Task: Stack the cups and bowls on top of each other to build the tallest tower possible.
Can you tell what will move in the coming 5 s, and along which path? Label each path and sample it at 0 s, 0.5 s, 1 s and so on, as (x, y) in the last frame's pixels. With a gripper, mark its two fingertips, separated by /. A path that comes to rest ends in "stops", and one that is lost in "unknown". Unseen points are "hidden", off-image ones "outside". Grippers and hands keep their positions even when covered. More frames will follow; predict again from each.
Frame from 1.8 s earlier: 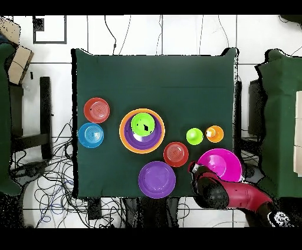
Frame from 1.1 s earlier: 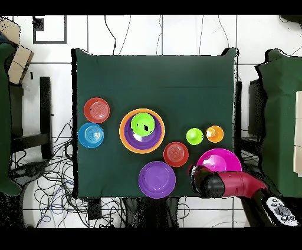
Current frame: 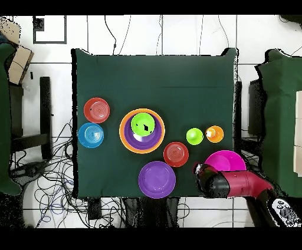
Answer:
large magenta bowl: (225, 172) (227, 173) (226, 177) (228, 175) (218, 172) (192, 159) (168, 147) (159, 140) (156, 132) (148, 127) (144, 125)
gripper: (202, 167)/(204, 168) (205, 166)/(207, 166) (210, 166)/(210, 166) (209, 166)/(209, 166) (200, 163)/(200, 163) (168, 154)/(168, 154) (147, 142)/(147, 142) (143, 132)/(143, 132) (139, 125)/(139, 125) (133, 115)/(138, 117) (131, 109)/(139, 114)

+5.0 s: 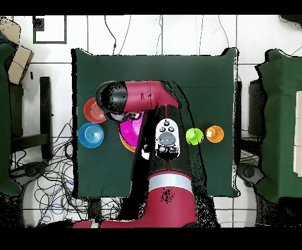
gripper: (131, 109)/(139, 114) (135, 109)/(144, 115) (129, 113)/(138, 119) (140, 115)/(149, 123) (164, 122)/(172, 132) (196, 135)/(202, 144) (192, 144)/(199, 152) (186, 139)/(194, 145) (179, 142)/(186, 146) (170, 147)/(178, 151) (171, 148)/(178, 152)

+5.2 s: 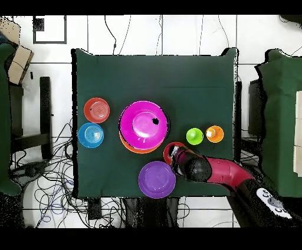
gripper: (173, 147)/(181, 151) (179, 146)/(187, 150) (180, 146)/(188, 150) (179, 150)/(187, 154) (183, 156)/(190, 160) (173, 157)/(181, 160) (168, 160)/(175, 162) (169, 160)/(176, 162) (176, 157)/(183, 159) (181, 155)/(189, 158) (181, 157)/(189, 161)

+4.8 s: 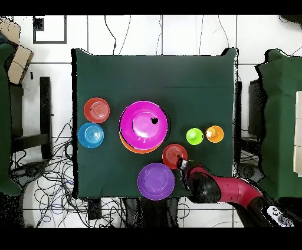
small red bowl: (175, 156) (175, 156) (175, 156) (175, 158) (175, 158) (174, 160) (177, 157) (181, 150) (180, 145) (178, 141) (172, 135)
gripper: (181, 156)/(189, 159) (180, 159)/(188, 162) (176, 163)/(183, 165) (180, 163)/(182, 164) (181, 163)/(181, 163) (182, 164)/(182, 164) (187, 162)/(187, 162) (191, 154)/(191, 154) (192, 149)/(192, 149) (191, 146)/(191, 146) (184, 142)/(184, 142)

